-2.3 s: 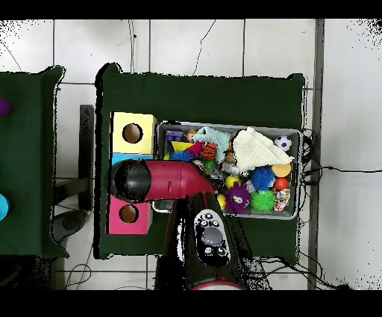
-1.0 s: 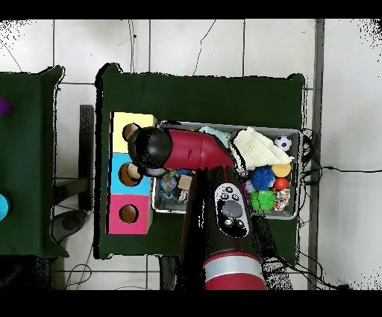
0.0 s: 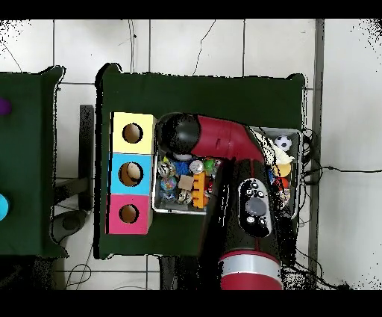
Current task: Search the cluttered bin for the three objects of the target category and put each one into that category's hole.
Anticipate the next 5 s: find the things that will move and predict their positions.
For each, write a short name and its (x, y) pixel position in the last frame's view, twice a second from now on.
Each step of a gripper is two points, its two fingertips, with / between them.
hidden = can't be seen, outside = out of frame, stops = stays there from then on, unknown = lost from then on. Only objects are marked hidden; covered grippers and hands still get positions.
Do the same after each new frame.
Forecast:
gripper: (181, 139)/(193, 139) (203, 130)/(215, 131) (197, 141)/(210, 142) (193, 156)/(205, 157) (193, 159)/(205, 160) (187, 162)/(198, 167) (184, 164)/(194, 172) (192, 161)/(201, 169) (208, 151)/(217, 160) (210, 146)/(218, 155) (203, 144)/(211, 152)

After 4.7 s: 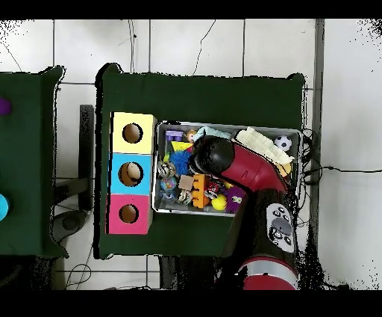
gripper: (207, 145)/(216, 153) (200, 143)/(209, 151) (202, 146)/(211, 154) (213, 151)/(222, 158) (215, 152)/(225, 159) (207, 150)/(217, 156) (205, 149)/(214, 155) (211, 152)/(211, 152) (211, 153)/(211, 153) (205, 154)/(205, 154) (195, 155)/(195, 155)

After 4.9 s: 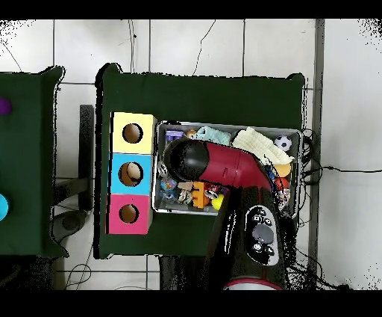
orange striped tiger keychain toy: hidden hidden (184, 144) (172, 148) (153, 155) (138, 164) (138, 177) (136, 195) (127, 209) (113, 216) (115, 205)
gripper: (195, 156)/(195, 156) (196, 153)/(196, 153) (190, 150)/(190, 150) (168, 155)/(168, 155) (150, 161)/(150, 161) (138, 172)/(138, 172) (136, 186)/(136, 186) (137, 201)/(137, 201) (129, 215)/(129, 215) (109, 222)/(109, 222) (113, 212)/(113, 212)

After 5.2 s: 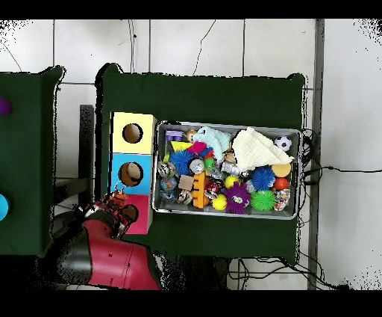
orange striped tiger keychain toy: (119, 199) (121, 190) (127, 180) (135, 171) (146, 167) (137, 169) (115, 187) (132, 187) (144, 186) (139, 191) (133, 198)
gripper: (118, 203)/(118, 203) (120, 195)/(120, 195) (124, 186)/(124, 186) (136, 176)/(136, 176) (151, 169)/(151, 169) (136, 176)/(136, 176) (115, 192)/(115, 192) (136, 194)/(136, 194) (147, 190)/(147, 190) (135, 198)/(135, 198) (132, 204)/(132, 204)

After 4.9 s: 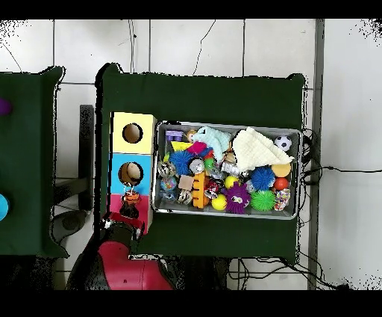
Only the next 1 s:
orange striped tiger keychain toy: (131, 198) (138, 197) (138, 194)

